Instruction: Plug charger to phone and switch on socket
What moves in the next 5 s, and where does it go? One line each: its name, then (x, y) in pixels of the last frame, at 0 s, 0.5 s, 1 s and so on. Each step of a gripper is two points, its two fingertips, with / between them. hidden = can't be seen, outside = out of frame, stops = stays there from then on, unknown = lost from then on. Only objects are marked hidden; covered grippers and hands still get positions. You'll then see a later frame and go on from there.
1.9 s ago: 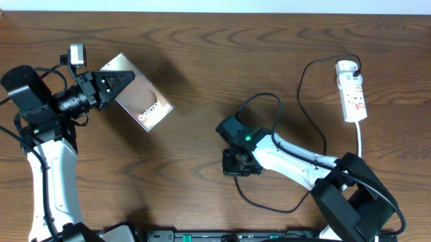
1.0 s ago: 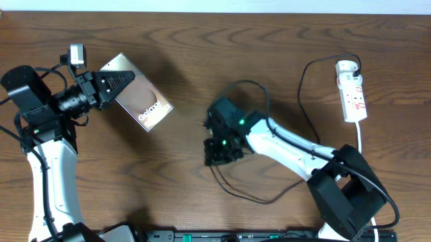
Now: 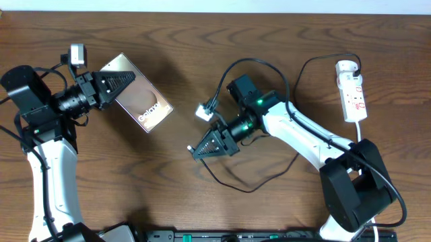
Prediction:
Galaxy smartphone: (135, 93) (145, 93) (145, 93) (147, 94) (154, 93) (154, 93) (154, 92) stops
black charger cable: (279, 129) (273, 120) stops
robot's left gripper: (134, 75)/(134, 75) (145, 76)/(145, 76) (145, 76)/(145, 76) (148, 76)/(148, 76) (154, 76)/(154, 76) (155, 76)/(155, 76) (155, 76)/(155, 75) (155, 76)/(155, 75) (155, 75)/(155, 75) (154, 73)/(154, 73) (153, 72)/(153, 72)
robot's right gripper: (194, 156)/(194, 156) (184, 137)/(184, 137) (183, 135)/(183, 135) (183, 135)/(183, 135) (182, 135)/(182, 135) (182, 135)/(182, 135) (182, 134)/(182, 134) (183, 133)/(183, 133) (184, 132)/(184, 132) (184, 130)/(184, 130) (184, 127)/(184, 127)

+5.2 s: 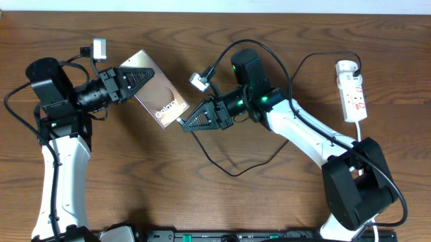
Galaxy smartphone: (153, 89) (150, 88) (148, 87) (146, 86) (142, 86) (138, 87) (138, 87) (137, 84) (131, 72) stops
black charger cable: (273, 118) (271, 117) (270, 117) (269, 116) (270, 114) (271, 114) (269, 114) (269, 113) (276, 115) (300, 123) (312, 128)
robot's left gripper: (153, 72)/(153, 72) (150, 70)/(150, 70) (149, 69)/(150, 69) (149, 69)/(149, 69) (143, 69)/(143, 69) (139, 69)/(140, 69) (139, 69)/(139, 69) (139, 69)/(139, 68) (132, 54)/(132, 54) stops
robot's right gripper: (184, 127)/(184, 127) (182, 124)/(182, 124) (176, 126)/(176, 126) (175, 126)/(175, 126) (178, 121)/(178, 121) (179, 119)/(179, 119) (174, 121)/(174, 121) (174, 120)/(174, 120) (185, 114)/(185, 114) (249, 122)/(249, 122) (273, 139)/(273, 139)

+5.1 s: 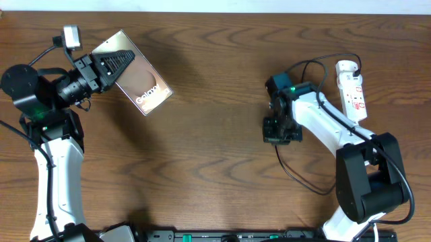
Galaxy smartphone: (132, 72) (133, 73) (133, 74) (133, 75) (137, 77) (143, 79) stops
black charger cable: (315, 129) (314, 133) (308, 131) (292, 126) (278, 121) (271, 117) (267, 114) stops
robot's left gripper: (133, 54)/(133, 54) (133, 55)/(133, 54) (134, 55)/(134, 55) (134, 56)/(134, 56) (136, 58)/(136, 58) (147, 61)/(147, 61) stops
robot's right gripper: (274, 144)/(274, 144) (271, 158)/(271, 158) (261, 153)/(261, 153) (216, 130)/(216, 130) (190, 142)/(190, 142) (182, 128)/(182, 128) (175, 129)/(175, 129) (174, 129)/(174, 129) stops

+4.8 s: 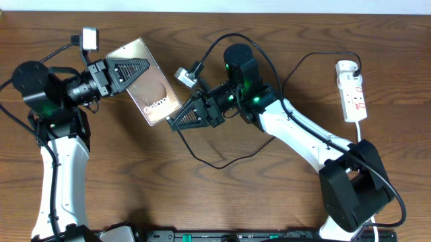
Galaxy smartphone: (144, 81) (143, 80) (142, 79) (143, 77) (143, 77) (145, 80) (140, 81) (123, 82) (123, 84) (126, 90) (130, 95)
robot's left gripper: (148, 63)/(148, 63) (147, 62)/(147, 62) (146, 61)/(146, 61) (146, 61)/(146, 61) (146, 61)/(146, 61) (148, 63)/(148, 63) (143, 62)/(143, 62) (123, 65)/(123, 65) (123, 65)/(123, 65) (123, 65)/(123, 65) (130, 78)/(130, 78)
robot's right gripper: (173, 127)/(173, 127) (171, 124)/(171, 124) (171, 122)/(171, 122) (174, 118)/(174, 118) (174, 118)/(174, 118) (177, 116)/(172, 107) (178, 117)/(172, 106) (187, 106)/(184, 99) (204, 103)/(214, 105) (236, 108)/(259, 110) (260, 111)/(290, 108)

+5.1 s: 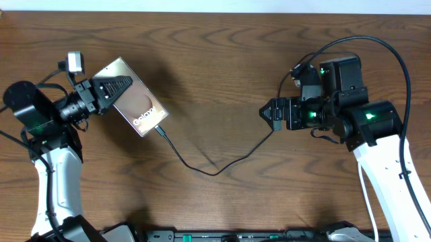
Galaxy smartphone: (131, 97) (138, 109) (149, 135) (152, 154) (153, 162) (154, 165) (155, 168) (156, 172) (158, 174) (162, 175) (167, 172)
black charger cable: (262, 118) (266, 122) (271, 131) (272, 137) (272, 140) (272, 141) (272, 142) (273, 143) (275, 144) (277, 145) (279, 145)
robot's left gripper: (131, 80)/(131, 80) (137, 94)/(137, 94) (146, 125)/(146, 124) (147, 143)/(147, 142) (148, 155)/(148, 154) (148, 157)/(149, 156) (149, 160)/(149, 159) (149, 164)/(150, 163) (153, 167)/(154, 166) (151, 172)/(157, 164) (151, 175)/(161, 160)

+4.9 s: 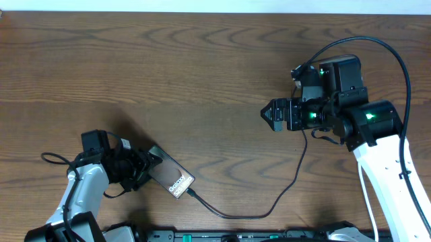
robot's left gripper: (151, 175)/(160, 161) (150, 178)/(163, 159) (139, 168)/(157, 149) (139, 143)/(159, 132) stops
robot's right gripper: (263, 113)/(294, 110) (263, 113)/(294, 110) (267, 113)/(300, 110) (302, 95)/(337, 101) (377, 79)/(411, 94) (371, 74)/(396, 83) (363, 73)/(386, 81) (349, 65)/(371, 73) (343, 66)/(365, 76) (343, 72)/(366, 82) (338, 76)/(361, 86)

